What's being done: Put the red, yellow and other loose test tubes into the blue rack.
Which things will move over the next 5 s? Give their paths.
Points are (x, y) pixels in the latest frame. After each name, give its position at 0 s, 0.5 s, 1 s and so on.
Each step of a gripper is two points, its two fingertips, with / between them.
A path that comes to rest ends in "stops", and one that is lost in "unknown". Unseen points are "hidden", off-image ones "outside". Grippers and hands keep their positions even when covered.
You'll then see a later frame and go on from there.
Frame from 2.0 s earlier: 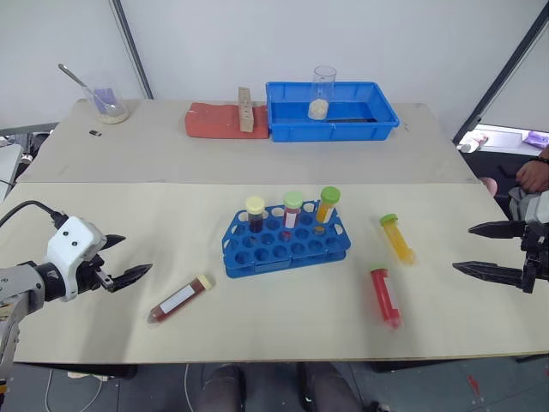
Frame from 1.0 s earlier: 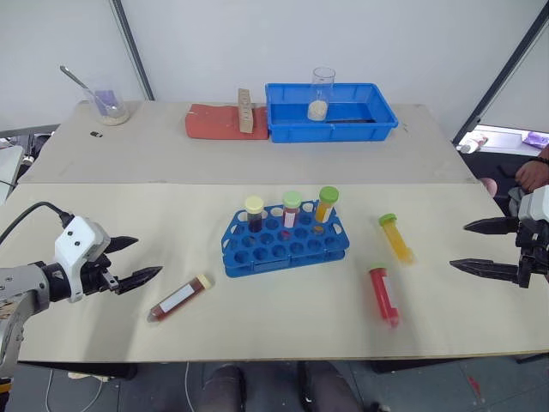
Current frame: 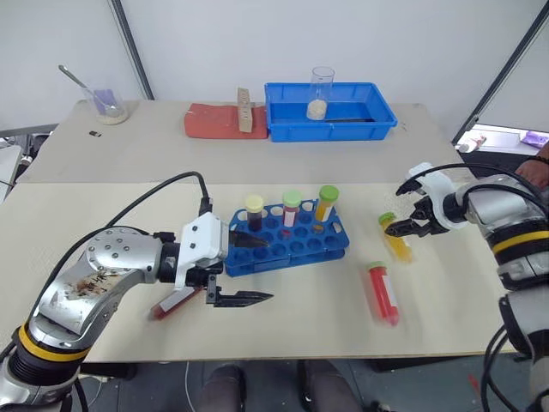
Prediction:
yellow test tube with green cap: (397, 239) (398, 233) (372, 230) (345, 226) (336, 216) (328, 214) (327, 214) (329, 215) (333, 222) (335, 228) (336, 231)
left gripper: (274, 295)/(269, 244) (280, 298)/(278, 247) (274, 288)/(271, 239) (269, 278)/(263, 232) (271, 283)/(264, 237) (274, 284)/(266, 239) (277, 277)/(267, 233) (278, 274)/(268, 232) (273, 291)/(267, 245) (267, 313)/(267, 263) (274, 331)/(275, 278)
right gripper: (385, 232)/(396, 194) (384, 231)/(399, 217) (359, 228)/(374, 215) (333, 225)/(350, 212) (324, 212)/(342, 203) (316, 210)/(335, 202) (315, 210)/(334, 204) (319, 209)/(339, 205) (338, 231)/(360, 222) (360, 258)/(384, 241) (372, 276)/(392, 239)

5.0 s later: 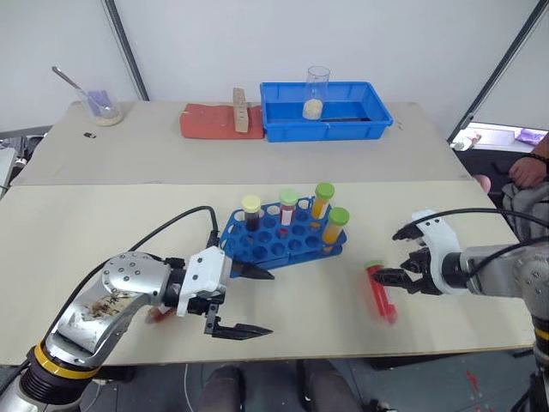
red test tube with green cap: (383, 295) (388, 292) (340, 270) (318, 248) (297, 225) (293, 226) (299, 237) stops
brown test tube with cream cap: (178, 299) (178, 299) (178, 299) (178, 299) (178, 299) (178, 299) (178, 299) (178, 299) (178, 296) (177, 293) (198, 278)
left gripper: (274, 331)/(275, 278) (280, 330)/(282, 277) (247, 294)/(242, 251) (248, 290)/(242, 246) (249, 286)/(242, 241) (249, 288)/(240, 243) (246, 276)/(236, 234) (176, 297)/(165, 257) (186, 295)/(176, 266) (197, 293)/(188, 275) (219, 278)/(211, 263)
right gripper: (372, 276)/(392, 239) (367, 282)/(383, 270) (322, 261)/(337, 249) (303, 238)/(321, 229) (283, 216)/(304, 210) (279, 215)/(301, 211) (276, 241)/(307, 216) (298, 292)/(309, 247) (295, 302)/(302, 253) (292, 311)/(295, 260) (300, 312)/(304, 261)

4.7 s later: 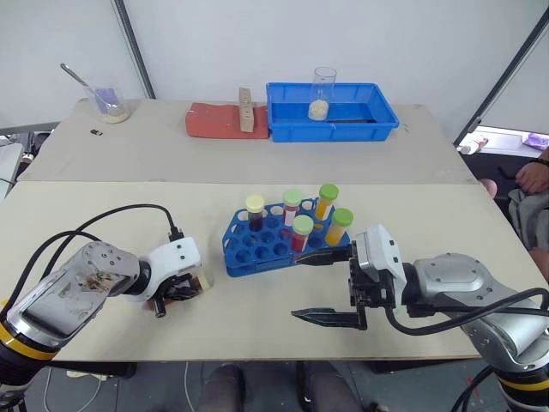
brown test tube with cream cap: (177, 292) (213, 269) (249, 246) (277, 228) (275, 227) (273, 227) (270, 227) stops
left gripper: (198, 294)/(191, 277) (233, 267)/(224, 253) (269, 241)/(256, 228) (296, 220)/(281, 209) (293, 219)/(275, 209) (287, 228)/(265, 212) (279, 239)/(253, 216) (280, 243)/(254, 216) (279, 243)/(259, 223) (277, 241)/(260, 229) (277, 240)/(257, 231)
right gripper: (291, 312)/(294, 261) (306, 312)/(311, 261) (321, 312)/(327, 262) (333, 311)/(341, 261) (332, 302)/(343, 255) (330, 291)/(343, 245) (327, 280)/(342, 234) (322, 279)/(339, 234) (319, 279)/(337, 235) (320, 283)/(337, 240) (323, 294)/(338, 251)

